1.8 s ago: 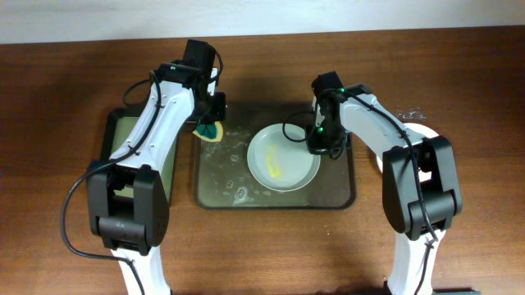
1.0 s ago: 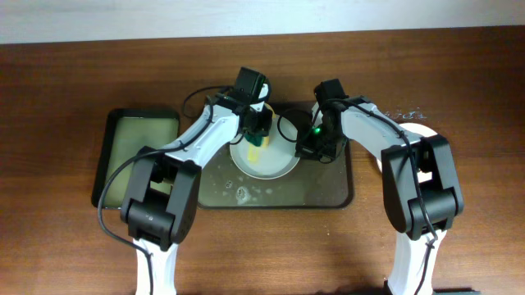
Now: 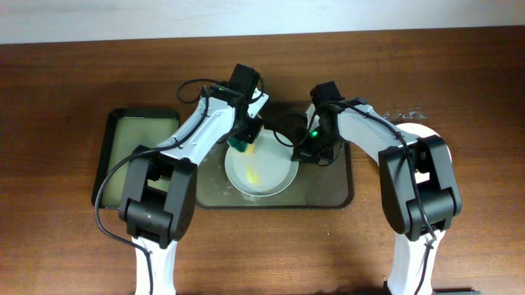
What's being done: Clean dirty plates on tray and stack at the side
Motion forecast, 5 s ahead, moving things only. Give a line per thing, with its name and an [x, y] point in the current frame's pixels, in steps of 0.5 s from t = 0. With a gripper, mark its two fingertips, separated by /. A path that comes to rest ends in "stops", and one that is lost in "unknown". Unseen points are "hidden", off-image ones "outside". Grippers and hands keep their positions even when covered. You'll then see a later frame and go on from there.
green and yellow sponge: [244, 141] [229, 139] [243, 153] [245, 147] [245, 149] [245, 151] [251, 145] [257, 140] [263, 135] [267, 132] [220, 138]
white plate: [261, 163] [258, 150] [257, 150] [253, 153] [254, 153] [255, 153] [260, 149] [265, 144] [267, 143] [264, 147] [277, 157]
robot's left gripper: [248, 132]/[248, 132] [238, 133]/[238, 133] [245, 143]/[245, 143] [259, 132]/[259, 132] [237, 120]/[237, 120] [253, 140]/[253, 140] [245, 153]/[245, 153] [278, 156]/[278, 156] [242, 129]/[242, 129] [273, 129]/[273, 129] [227, 127]/[227, 127]
robot's right gripper: [294, 159]/[294, 160] [292, 159]/[292, 159] [290, 161]/[290, 161] [283, 170]/[283, 170] [279, 170]/[280, 170] [288, 157]/[288, 157] [290, 159]/[290, 159] [301, 152]/[301, 152] [295, 154]/[296, 154] [297, 155]/[297, 155] [311, 165]/[312, 165]

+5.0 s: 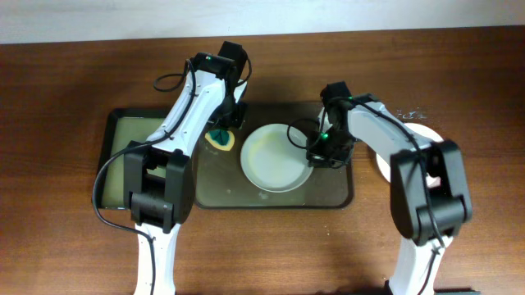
green and yellow sponge: [220, 138] [221, 136] [221, 136] [221, 136] [222, 135] [222, 134] [162, 129] [141, 166] [142, 163] stops
white plate: [277, 157] [304, 137] [314, 133] [317, 137] [360, 143] [413, 157] stops
robot's left gripper: [227, 127]/[227, 127] [228, 126]/[228, 126] [228, 125]/[228, 125] [228, 125]/[228, 125] [229, 124]/[229, 124] [229, 122]/[229, 122] [169, 119]/[169, 119] [130, 166]/[147, 162] [114, 68]/[151, 57] stops
robot's right gripper: [311, 165]/[312, 165] [345, 142]/[345, 141] [335, 123]/[336, 123] [351, 149]/[352, 148] [431, 157]/[432, 157] [435, 174]/[447, 186] [399, 149]/[434, 170] [375, 146]/[412, 160] [418, 159]/[471, 176] [437, 197]/[497, 212] [381, 177]/[429, 173]

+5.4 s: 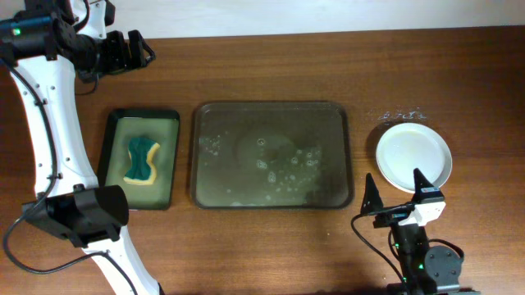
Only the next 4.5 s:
robot's left gripper: [116, 68]/[153, 56] [116, 68]/[153, 56] [116, 68]/[153, 56] [104, 133]/[151, 125] [123, 174]/[171, 176] [127, 187]/[173, 188] stops

